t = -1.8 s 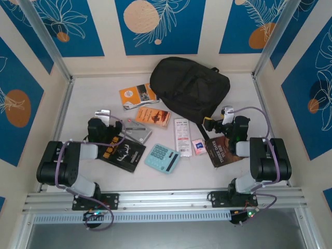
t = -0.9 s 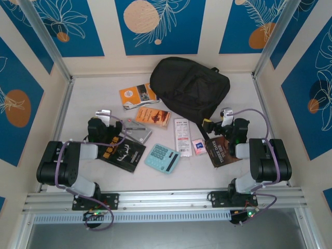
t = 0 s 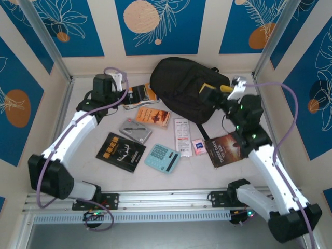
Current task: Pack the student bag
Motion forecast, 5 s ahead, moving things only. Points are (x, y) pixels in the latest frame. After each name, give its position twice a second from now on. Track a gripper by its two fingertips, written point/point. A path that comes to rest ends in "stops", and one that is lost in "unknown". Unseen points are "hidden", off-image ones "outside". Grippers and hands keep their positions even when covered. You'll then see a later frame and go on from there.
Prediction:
black backpack: (190, 88) (190, 88) (190, 88) (191, 85) (184, 93) (189, 104) (191, 109) stops
left gripper: (139, 94)/(139, 94) (129, 99)/(129, 99) (129, 108)/(129, 108) (128, 108)/(128, 108) (129, 105)/(129, 105) (140, 112)/(140, 112) (154, 115)/(154, 115) (170, 117)/(170, 117) (181, 119)/(180, 124) (187, 120)/(185, 130) (186, 120)/(185, 132)
right gripper: (201, 88)/(222, 88) (185, 97)/(195, 117) (184, 101)/(187, 116) (191, 98)/(192, 101) (197, 104)/(198, 106) (196, 117)/(201, 128) (196, 127)/(200, 137) (196, 132)/(197, 136) stops

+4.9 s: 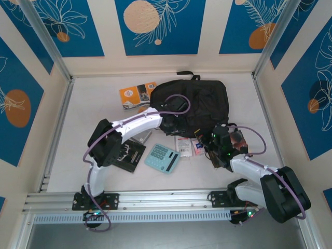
black backpack: (191, 108) (190, 108) (191, 107) (194, 105) (195, 98) (196, 94) (198, 98) (198, 101) stops
left gripper: (186, 120)/(185, 132) (186, 122)/(184, 131) (182, 121)/(181, 127) (173, 115)/(172, 118) (167, 108)/(167, 110) (173, 103)/(173, 104) (182, 110)/(182, 112) (180, 120)/(180, 121) (176, 121)/(176, 123) (179, 119)/(178, 125) (187, 120)/(184, 128)
right gripper: (195, 132)/(196, 134) (194, 132)/(197, 137) (195, 131)/(198, 136) (199, 126)/(200, 129) (202, 116)/(203, 118) (209, 105)/(212, 115) (202, 107)/(206, 124) (195, 118)/(197, 128) (195, 124)/(196, 127) (194, 125)/(195, 128) (193, 126)/(194, 129)

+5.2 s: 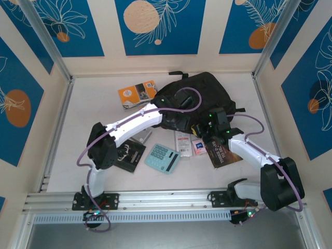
black backpack: (196, 103) (195, 103) (195, 103) (194, 101) (191, 100) (188, 99) (193, 103) (192, 105) (192, 106) stops
left gripper: (190, 120)/(186, 130) (189, 122)/(186, 128) (183, 123)/(183, 125) (177, 120)/(176, 122) (175, 116)/(175, 117) (175, 110)/(175, 112) (187, 114)/(187, 116) (186, 123)/(186, 125) (185, 124)/(185, 125) stops
right gripper: (192, 127)/(193, 129) (192, 126)/(193, 129) (192, 124)/(193, 127) (194, 123)/(195, 126) (199, 115)/(203, 124) (205, 105)/(214, 122) (195, 114)/(199, 129) (196, 121)/(198, 128) (199, 120)/(203, 129) (202, 118)/(209, 130) (206, 116)/(215, 131)

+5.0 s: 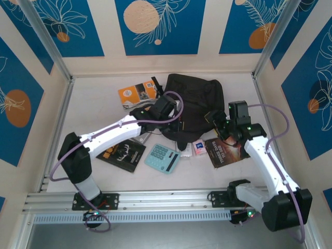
black backpack: (192, 108) (193, 108) (195, 108) (192, 107) (192, 106) (195, 109) (198, 109) (200, 108) (199, 108) (197, 110) (200, 114)
left gripper: (183, 125)/(183, 127) (183, 124)/(183, 126) (184, 123)/(184, 125) (177, 115)/(177, 116) (177, 109)/(177, 111) (188, 115)/(188, 117) (193, 122)/(193, 124) (188, 120)/(188, 121) (185, 118)/(185, 119) (187, 118)/(187, 119) (200, 125)/(200, 127)
right gripper: (206, 116)/(215, 131) (203, 122)/(208, 131) (200, 128)/(201, 131) (204, 119)/(209, 128) (203, 113)/(210, 129) (200, 116)/(206, 132) (207, 125)/(209, 130) (211, 125)/(213, 128) (213, 121)/(217, 131) (212, 119)/(217, 135) (201, 128)/(204, 140)

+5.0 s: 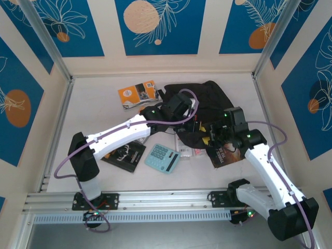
black backpack: (200, 114) (200, 112) (202, 110) (197, 108) (182, 103) (174, 101) (174, 101) (174, 101) (173, 100) (170, 100) (169, 111)
left gripper: (200, 125)/(200, 127) (197, 123)/(197, 125) (185, 115)/(185, 117) (177, 98)/(177, 100) (162, 82)/(162, 84) (152, 89)/(152, 95) (150, 108)/(151, 117) (153, 115)/(154, 121) (154, 115)/(154, 118) (150, 109)/(150, 111) (144, 131)/(144, 132)
right gripper: (201, 128)/(204, 140) (202, 130)/(204, 136) (203, 129)/(204, 135) (199, 125)/(202, 135) (198, 123)/(199, 127) (197, 118)/(198, 120) (192, 115)/(193, 117) (183, 116)/(184, 119) (177, 113)/(177, 119) (175, 107)/(172, 117) (168, 117)/(167, 130)

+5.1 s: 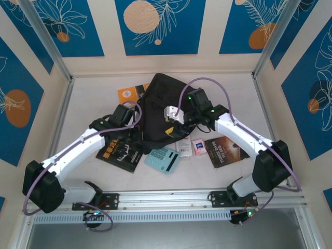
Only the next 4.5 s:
black backpack: (169, 113) (168, 114) (165, 114) (165, 114) (165, 114) (167, 109) (173, 108) (172, 120) stops
left gripper: (143, 135)/(143, 136) (141, 141)/(141, 143) (139, 142)/(139, 143) (139, 141)/(139, 143) (137, 138)/(138, 139) (138, 126)/(138, 128) (144, 105)/(144, 107) (158, 118)/(158, 121) (167, 115)/(167, 117) (167, 114)/(167, 116)
right gripper: (167, 119)/(167, 133) (155, 127)/(155, 140) (149, 130)/(147, 139) (141, 138)/(141, 141) (149, 124)/(149, 126) (161, 107)/(162, 109) (165, 94)/(167, 96) (165, 98)/(167, 100) (164, 104)/(165, 106) (171, 119)/(172, 121)

